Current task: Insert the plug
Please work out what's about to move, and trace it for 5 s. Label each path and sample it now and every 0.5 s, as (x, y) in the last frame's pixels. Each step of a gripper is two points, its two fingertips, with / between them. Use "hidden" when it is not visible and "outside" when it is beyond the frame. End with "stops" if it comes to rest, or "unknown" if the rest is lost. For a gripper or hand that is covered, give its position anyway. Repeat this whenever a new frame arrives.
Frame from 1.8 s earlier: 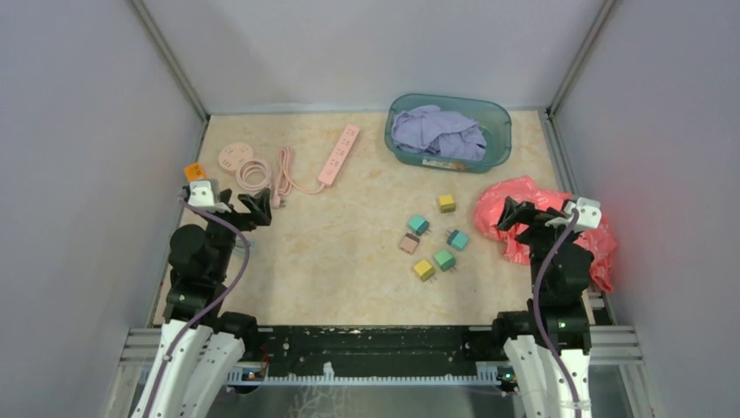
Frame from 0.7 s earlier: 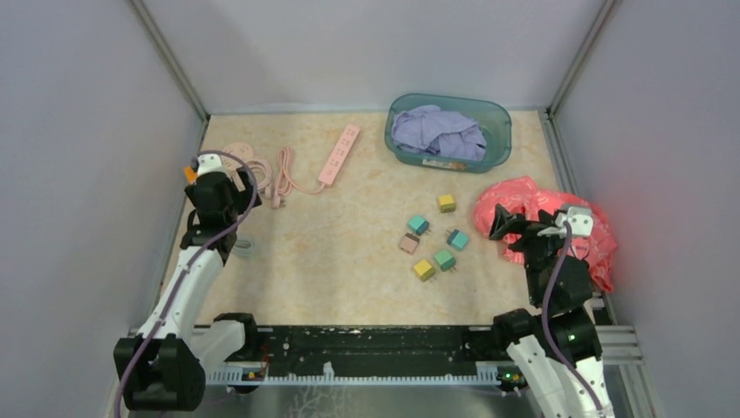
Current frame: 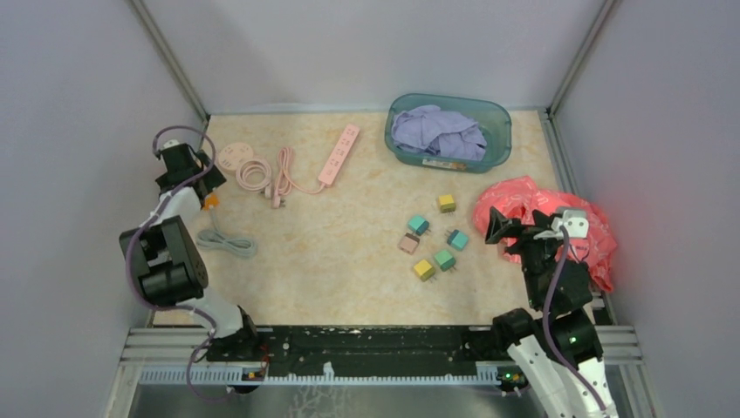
orange power strip: (202, 187) (202, 187) (202, 171) (202, 154) (239, 151) (303, 159) (345, 197) (369, 239) (374, 256) stops
robot's left gripper: (189, 197)/(214, 179) (191, 200)/(212, 186) (200, 197)/(213, 189) (192, 171)/(207, 165) (223, 143)/(239, 143) (292, 159)/(304, 170) (330, 207)/(338, 222) (358, 243)/(362, 259) (361, 254)/(364, 270) (356, 237)/(365, 264) (336, 237)/(360, 251)
robot's right gripper: (493, 206)/(533, 208) (491, 205)/(531, 207) (490, 206)/(530, 207) (488, 206)/(528, 206) (486, 207)/(526, 206) (484, 207)/(524, 206) (483, 208)/(523, 206) (481, 209)/(521, 206) (480, 209)/(519, 205) (461, 213)/(497, 205) (434, 222)/(464, 211)

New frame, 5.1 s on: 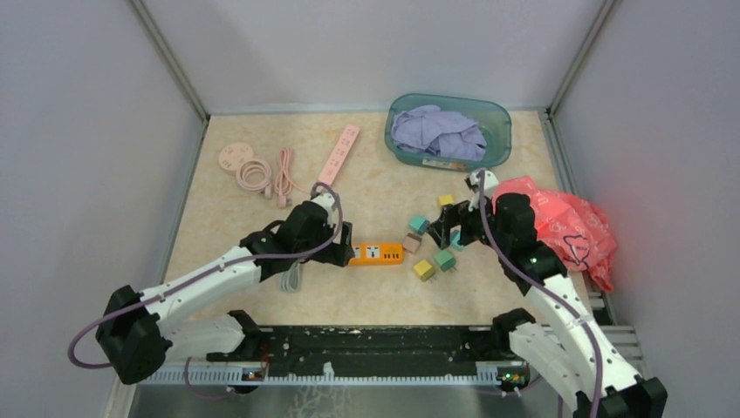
robot's left gripper: (324, 245)/(352, 252) (310, 262)/(340, 254) (310, 279)/(331, 270) (300, 268)/(317, 258) (273, 244)/(289, 232) (264, 244)/(287, 226) (271, 241)/(298, 225) (284, 237)/(311, 225) (295, 236)/(322, 230) (301, 240)/(328, 236) (307, 241)/(332, 237)
robot's right gripper: (426, 226)/(454, 214) (385, 252)/(405, 230) (369, 261)/(382, 234) (376, 261)/(384, 243) (366, 267)/(375, 253) (365, 268)/(378, 254) (366, 260)/(387, 241) (390, 242)/(418, 230) (401, 238)/(431, 240) (403, 242)/(427, 249) (404, 242)/(418, 245)

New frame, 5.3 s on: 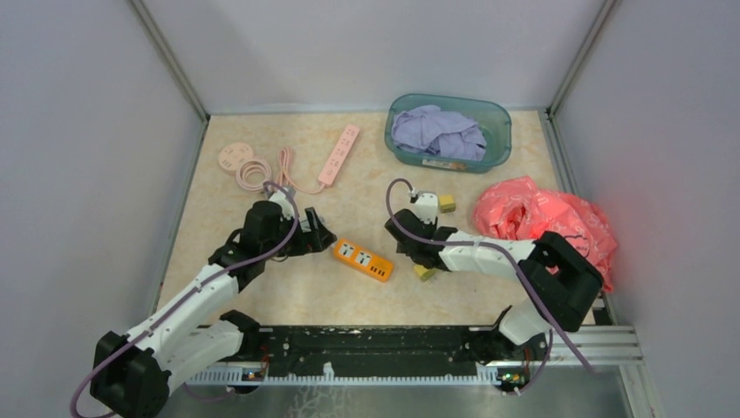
pink plug adapter: hidden hidden (373, 239) (365, 237) (358, 236) (356, 236) (354, 232) (349, 226) (345, 222) (341, 218) (339, 218)
robot's left gripper: (310, 240)/(335, 237) (317, 233)/(340, 231) (332, 227)/(349, 228) (346, 232)/(356, 232) (352, 235)/(358, 234) (354, 236)/(359, 235) (353, 233)/(356, 233) (342, 225)/(345, 227) (334, 219)/(336, 222) stops
robot's right gripper: (405, 240)/(419, 241) (387, 233)/(399, 226) (371, 242)/(378, 229) (363, 247)/(366, 232) (357, 245)/(360, 229) (356, 246)/(358, 230) (354, 244)/(357, 224) (353, 234)/(367, 206) (351, 218)/(364, 199) (344, 216)/(348, 206) (338, 216)/(339, 211)

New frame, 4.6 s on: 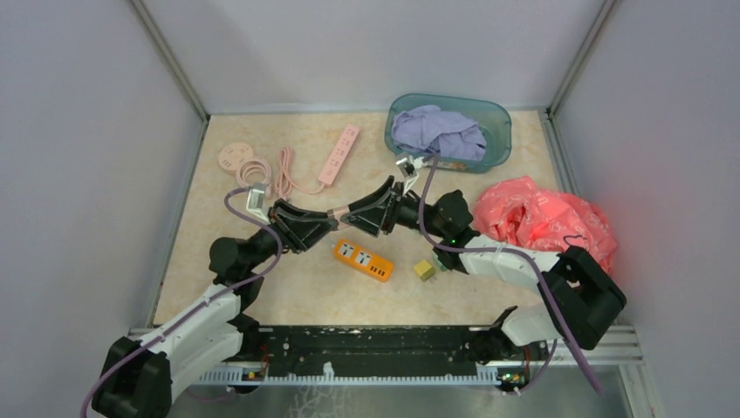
pink plug adapter: (340, 217) (339, 219) (341, 216) (354, 218) (353, 225) (352, 235) hidden hidden hidden hidden hidden
robot's left gripper: (336, 215)/(337, 220) (335, 216)/(336, 220) (326, 214)/(332, 221) (318, 229)/(329, 228) (320, 250)/(333, 243) (325, 256)/(337, 248) (332, 260)/(341, 253) stops
robot's right gripper: (342, 215)/(344, 207) (339, 217)/(339, 212) (343, 214)/(344, 209) (354, 216)/(357, 210) (353, 225)/(357, 218) (351, 234)/(356, 227) (348, 241)/(352, 234) (344, 243)/(348, 236) stops

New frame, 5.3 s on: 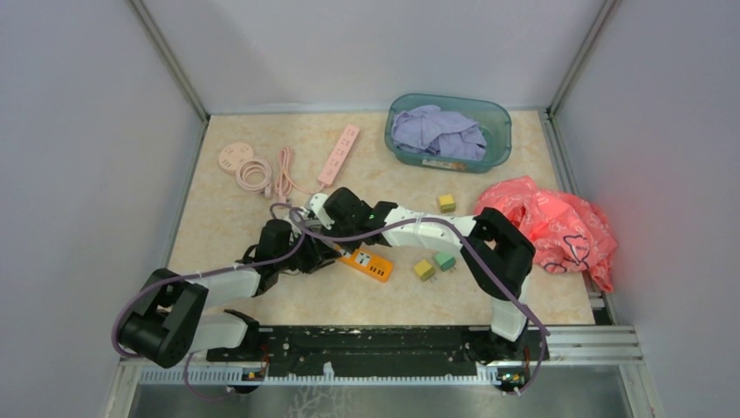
teal plug adapter: hidden hidden (419, 224) (419, 224) (418, 224) (416, 226) (403, 222) (381, 216) (374, 214) (372, 213) (369, 211)
robot's left gripper: (333, 258)/(339, 253) (332, 260)/(339, 253) (318, 255)/(333, 246) (309, 248)/(330, 239) (314, 245)/(335, 239) (317, 245)/(337, 239) (323, 240)/(342, 236) (336, 236)/(354, 234) (348, 226)/(365, 226) (355, 216)/(371, 220) (360, 212)/(373, 216)
robot's right gripper: (343, 246)/(346, 239) (339, 251)/(348, 235) (369, 224)/(385, 205) (406, 218)/(425, 200) (408, 233)/(423, 218) (409, 231)/(418, 222) (397, 219)/(408, 213) (373, 214)/(385, 211) (366, 207)/(378, 206) stops

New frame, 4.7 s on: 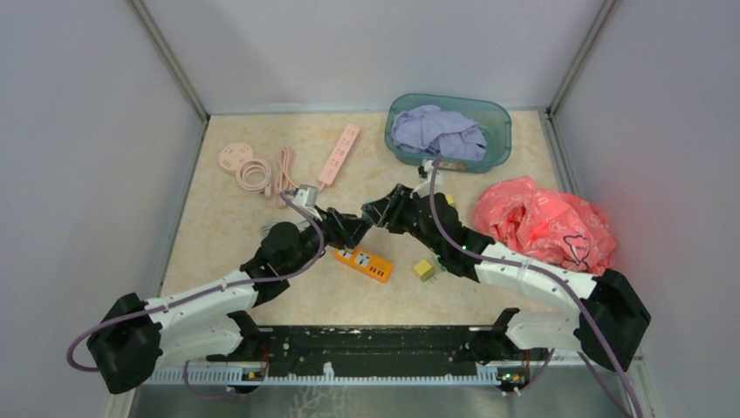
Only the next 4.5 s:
teal plug adapter: (371, 212) (368, 211) (365, 213) (361, 216) (358, 219) (361, 225) (364, 232) (367, 238) stops
robot's left gripper: (357, 215)/(372, 219) (364, 212)/(371, 214) (360, 214)/(366, 216) (353, 215)/(358, 217) (353, 225)/(356, 230) (360, 238)/(361, 244) (362, 241)/(363, 247) (359, 235)/(361, 243) (335, 236)/(346, 240) (326, 253)/(338, 247)
robot's right gripper: (364, 206)/(375, 208) (363, 204)/(373, 207) (359, 207)/(373, 207) (372, 212)/(393, 200) (371, 231)/(380, 205) (370, 243)/(372, 222) (370, 244)/(369, 237) (370, 242)/(369, 235) (374, 241)/(376, 234) (372, 244)/(375, 237)

